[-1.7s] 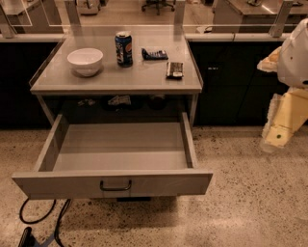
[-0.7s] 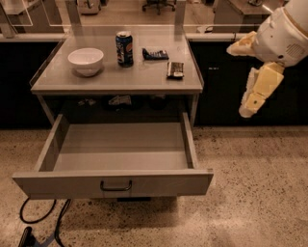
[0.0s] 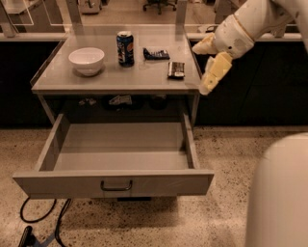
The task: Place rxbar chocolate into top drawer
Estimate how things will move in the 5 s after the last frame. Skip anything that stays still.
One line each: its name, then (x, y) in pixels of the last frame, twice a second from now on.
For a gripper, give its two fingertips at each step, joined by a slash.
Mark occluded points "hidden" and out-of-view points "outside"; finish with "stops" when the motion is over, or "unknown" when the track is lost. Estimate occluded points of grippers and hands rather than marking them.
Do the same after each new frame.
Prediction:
robot gripper with yellow fingers: (203, 92)/(193, 49) (186, 65)/(192, 24) (180, 53)/(191, 13) (179, 49)/(191, 7) (175, 48)/(189, 4) (171, 52)/(185, 9) (170, 63)/(181, 26) (169, 68)/(180, 37) (167, 65)/(182, 37) (165, 68)/(182, 48) (165, 70)/(182, 52)

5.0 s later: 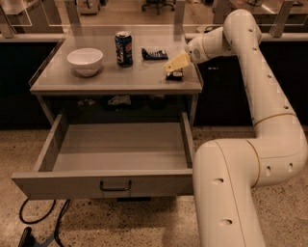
robot gripper with yellow fingers: (165, 70)/(182, 52) (154, 78)/(170, 52) (151, 81)/(166, 53) (161, 78)/(178, 54) (164, 78)/(181, 54) (163, 80)/(179, 53) (161, 81)/(177, 53) (160, 81)/(176, 53) (159, 82)/(174, 53) (158, 82)/(172, 54) (158, 82)/(170, 60)

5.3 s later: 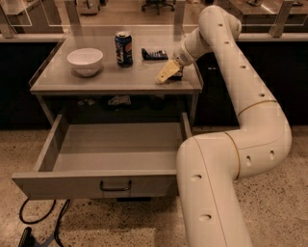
robot gripper with yellow fingers: (158, 82)/(167, 65) (157, 81)/(164, 71) (157, 81)/(163, 73) (158, 82)/(167, 64) (164, 80)/(178, 52) (170, 71)/(185, 39) (171, 70)/(185, 38) (169, 72)/(185, 40) (168, 75)/(184, 45) (166, 78)/(183, 49) (164, 82)/(182, 54)

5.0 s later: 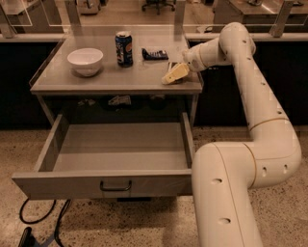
black chocolate rxbar: (175, 70) (175, 70) (175, 70) (175, 70) (175, 70) (175, 72) (175, 72) (174, 76) (173, 81) (170, 66) (172, 77)
robot gripper with yellow fingers: (164, 82)/(182, 54) (160, 83)/(176, 52) (159, 84)/(174, 54) (160, 86)/(173, 57) (159, 86)/(169, 64) (160, 86)/(166, 72) (159, 85)/(164, 76) (160, 83)/(164, 76) (160, 80)/(164, 74) (156, 63)/(160, 59) (158, 76)/(163, 70)

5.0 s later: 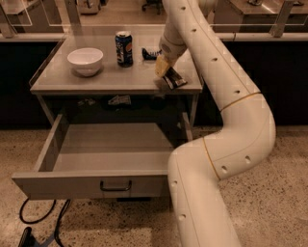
black chocolate rxbar: (172, 77) (170, 83) (168, 83) (151, 81) (138, 76) (131, 72) (131, 65) (130, 71) (130, 81) (130, 74) (140, 59)
robot gripper with yellow fingers: (158, 76)/(163, 70) (156, 82)/(161, 76) (155, 82)/(160, 77) (139, 76)/(144, 72) (125, 71)/(131, 67) (118, 66)/(124, 62) (118, 58)/(124, 54) (116, 66)/(122, 61) (116, 74)/(122, 69) (116, 67)/(122, 63) (126, 49)/(132, 45)

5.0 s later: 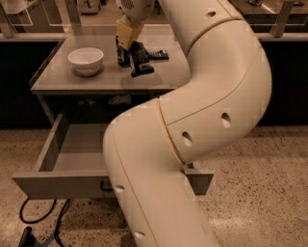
black chocolate rxbar: (140, 59) (139, 63) (140, 72) (135, 73) (146, 61) (153, 49) (149, 49) (142, 56) (146, 55) (143, 44) (143, 41)
robot gripper with yellow fingers: (126, 49)/(132, 45) (126, 52)/(132, 48) (128, 62)/(135, 58) (124, 63)/(130, 59) (137, 48)/(144, 45) (144, 35)/(152, 31) (142, 34)/(149, 31) (135, 43)/(142, 40) (139, 41)/(145, 39) (136, 31)/(142, 27) (135, 27)/(141, 24)

